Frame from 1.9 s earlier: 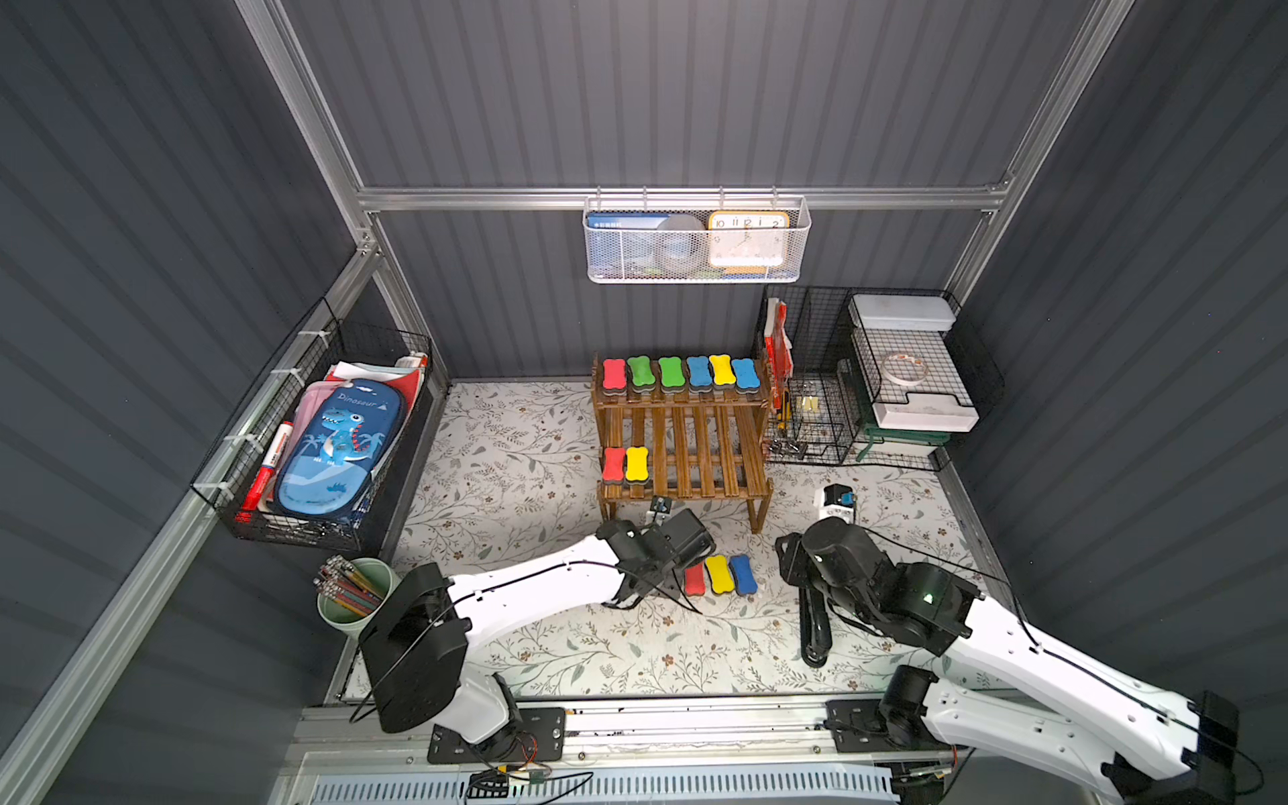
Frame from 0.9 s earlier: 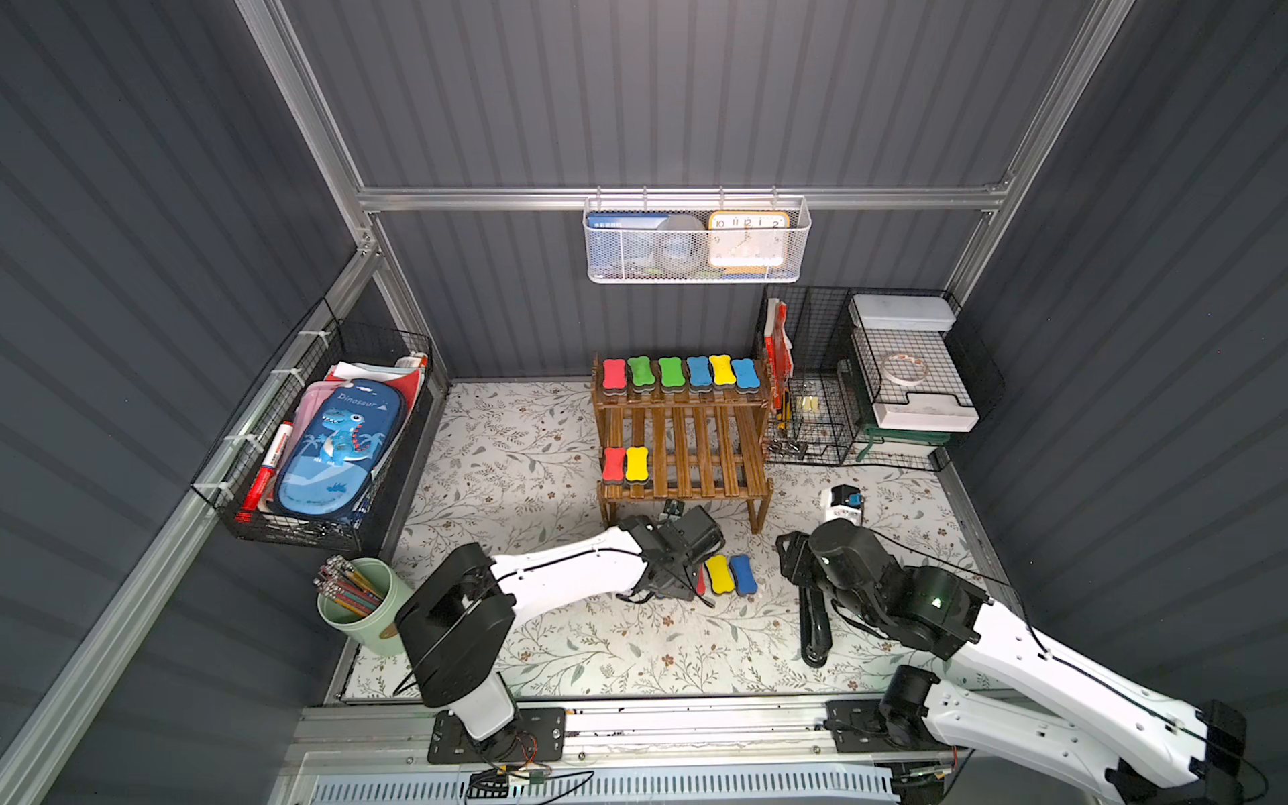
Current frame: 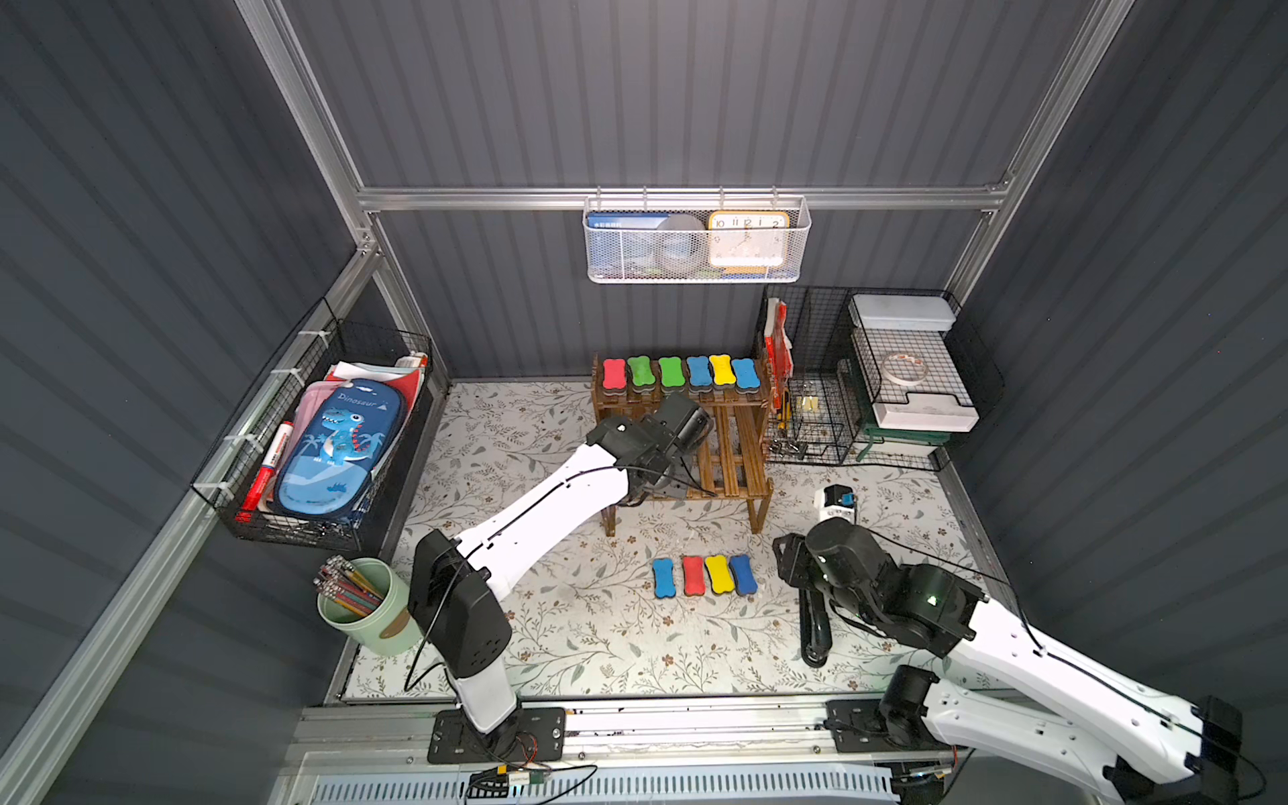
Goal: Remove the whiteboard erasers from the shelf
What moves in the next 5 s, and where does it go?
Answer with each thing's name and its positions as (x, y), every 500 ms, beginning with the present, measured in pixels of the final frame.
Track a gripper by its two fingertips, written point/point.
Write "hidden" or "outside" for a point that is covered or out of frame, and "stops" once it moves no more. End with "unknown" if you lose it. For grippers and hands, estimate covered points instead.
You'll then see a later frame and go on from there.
left gripper: (630, 473)/(664, 473) (622, 467)/(656, 467) (622, 467)/(656, 467) (622, 467)/(656, 467) (622, 467)/(655, 467) (622, 467)/(653, 467) (624, 467)/(650, 467) (626, 472)/(650, 472) (624, 508)/(648, 508) (619, 569)/(643, 569) (618, 564)/(643, 564)

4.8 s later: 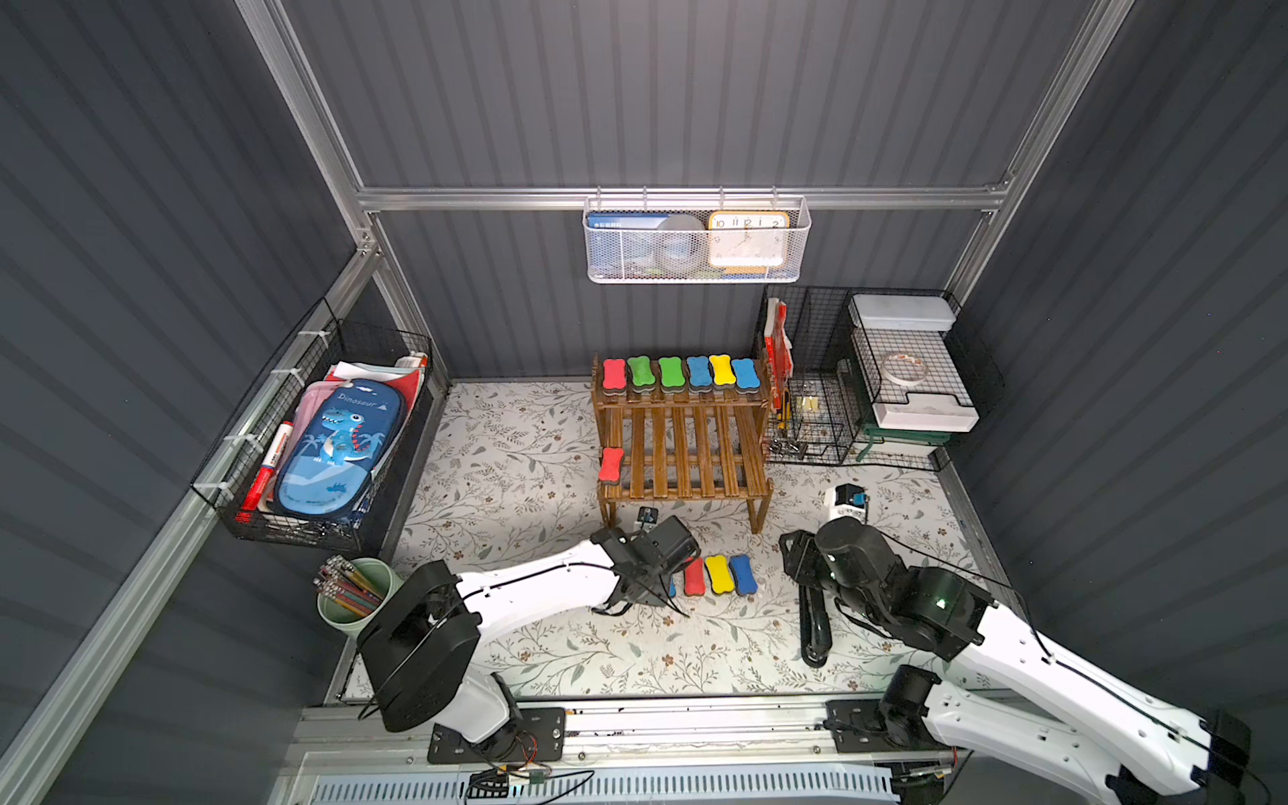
left gripper: (622, 578)/(646, 578) (612, 544)/(639, 544) (602, 510)/(632, 510) (599, 476)/(631, 476) (600, 468)/(632, 468) (596, 467)/(627, 467) (599, 467)/(624, 467) (588, 466)/(612, 466) (549, 519)/(573, 519) (578, 562)/(602, 562) (591, 579)/(618, 579)

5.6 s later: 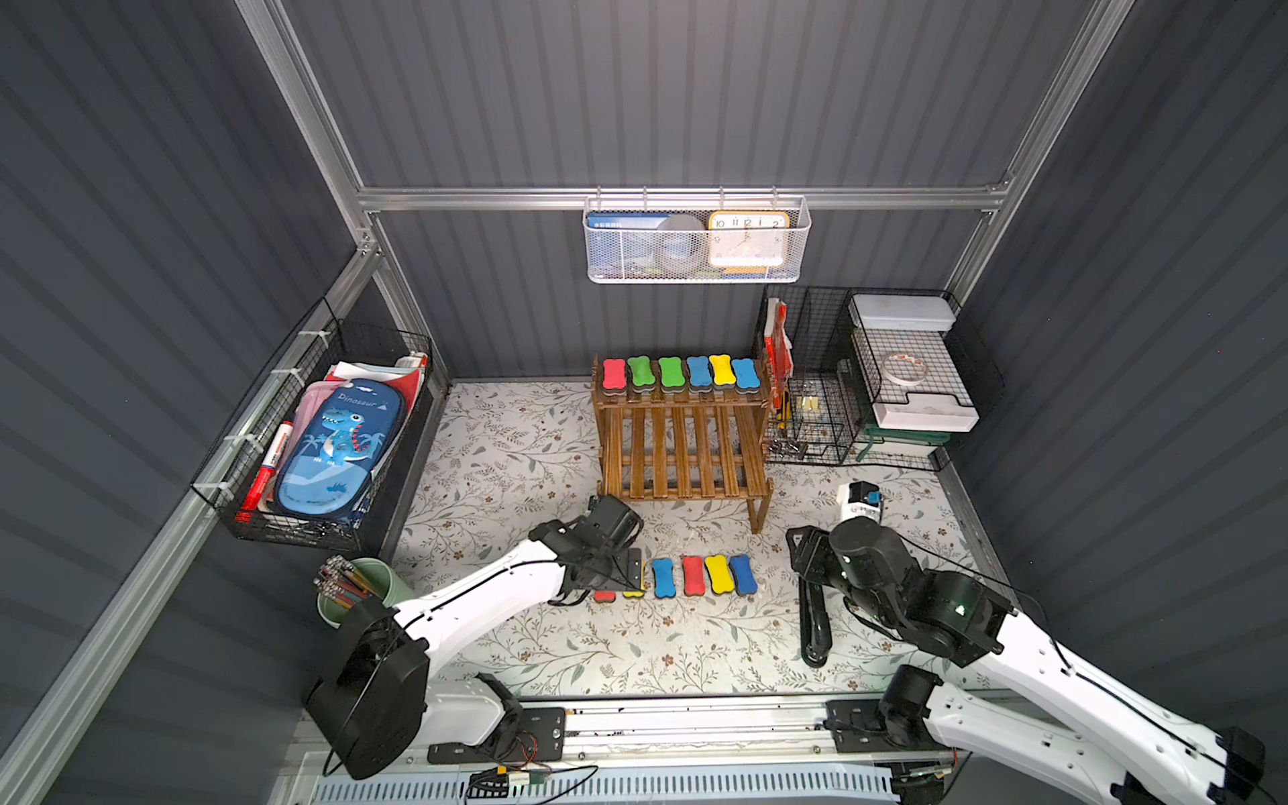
left gripper: (590, 574)/(622, 574) (597, 545)/(629, 545) stops
right gripper: (797, 570)/(791, 533) (792, 533)/(784, 497) (765, 423)/(762, 390) (744, 396)/(744, 360) (742, 390)/(742, 356) (741, 386)/(741, 354) (736, 386)/(736, 354) (724, 389)/(724, 358) (715, 389)/(715, 358) (720, 387)/(720, 355) (735, 382)/(735, 351)

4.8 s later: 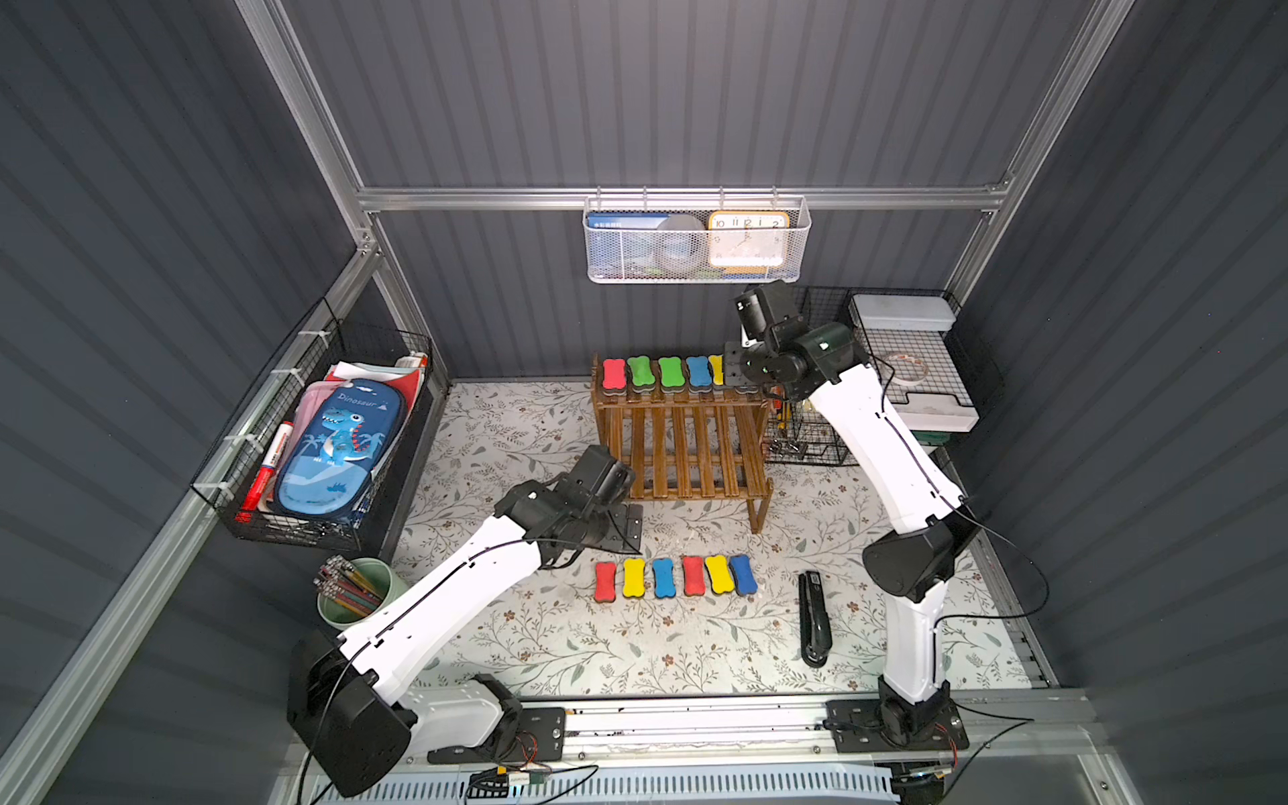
right gripper: (731, 384)/(731, 352) (743, 378)/(741, 348) (741, 383)/(739, 351) (741, 387)/(739, 357) (743, 388)/(741, 358) (743, 388)/(741, 357) (742, 386)/(740, 356) (751, 395)/(749, 364) (773, 419)/(771, 386) (771, 609)/(767, 575) (751, 642)/(749, 604)

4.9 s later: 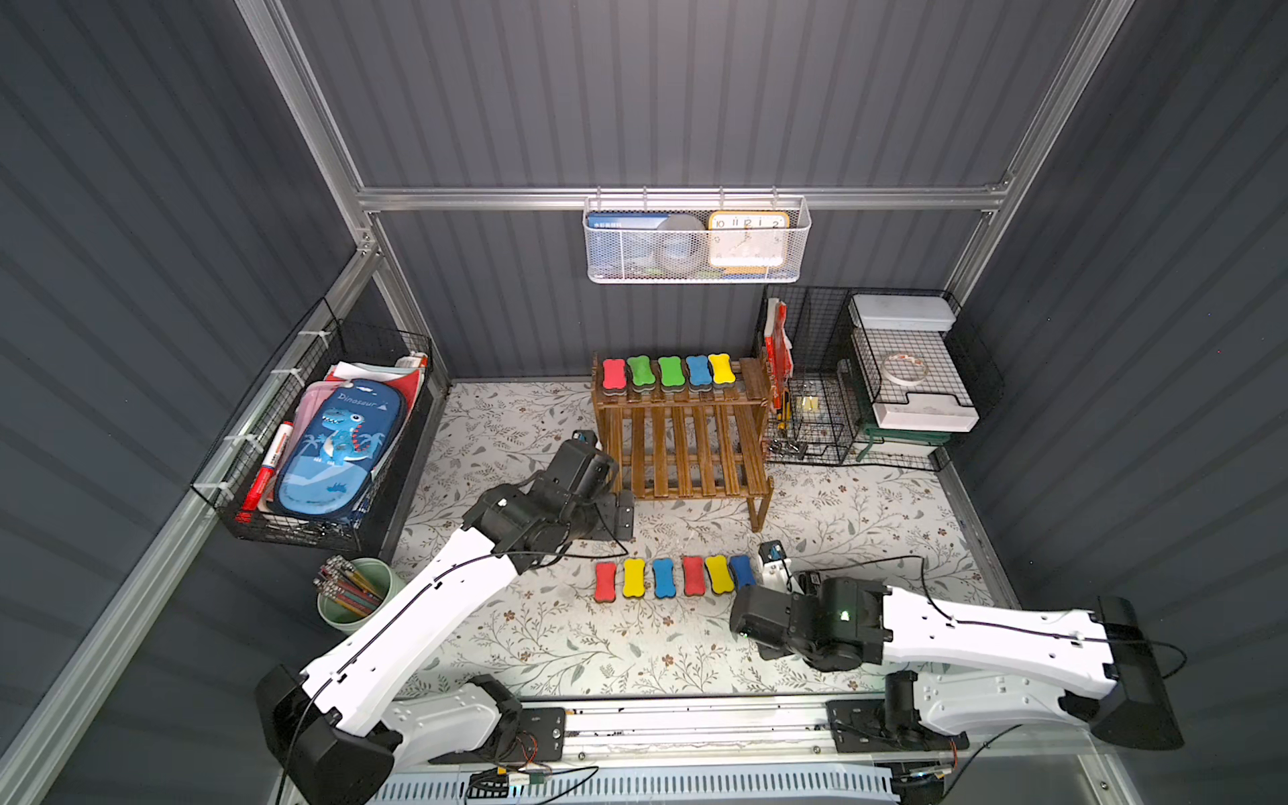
left gripper: (596, 533)/(628, 533) (588, 533)/(620, 533) (584, 535)/(616, 535) (582, 541)/(614, 541) (582, 559)/(614, 559) stops
right gripper: (753, 640)/(751, 602) (745, 648)/(743, 610) (749, 650)/(747, 610) (735, 586)/(733, 544) (724, 413)/(722, 376) (721, 388)/(719, 354) (722, 386)/(721, 354) (722, 386)/(721, 356) (722, 384)/(721, 356) (729, 382)/(727, 352) (737, 402)/(734, 372)

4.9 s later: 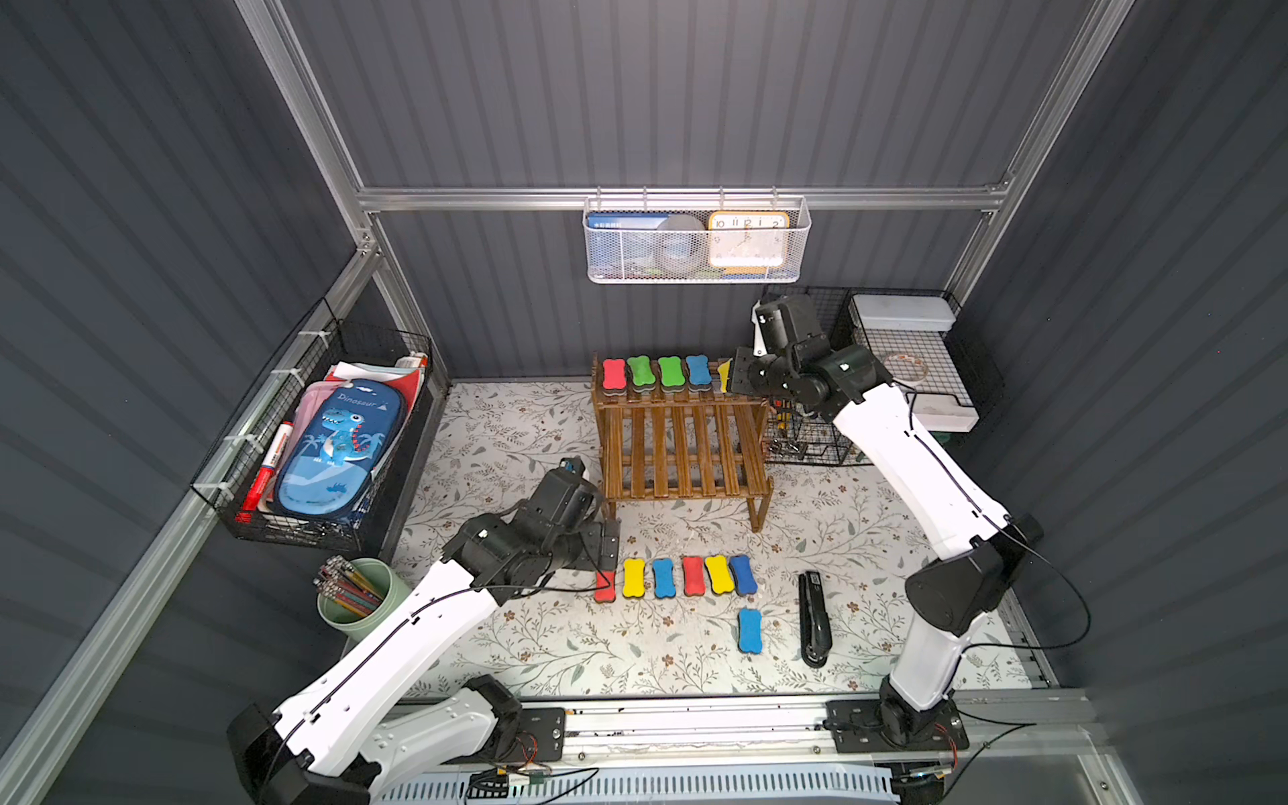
yellow whiteboard eraser: (731, 376) (735, 431) (735, 557) (722, 604) (724, 616) stops
right gripper: (735, 390)/(732, 360) (746, 446)/(741, 421) (751, 572)/(745, 551) (737, 616)/(731, 594) (732, 628)/(728, 606) (734, 634)/(730, 606) (737, 622)/(732, 592) (715, 484)/(711, 449) (697, 389)/(697, 353) stops

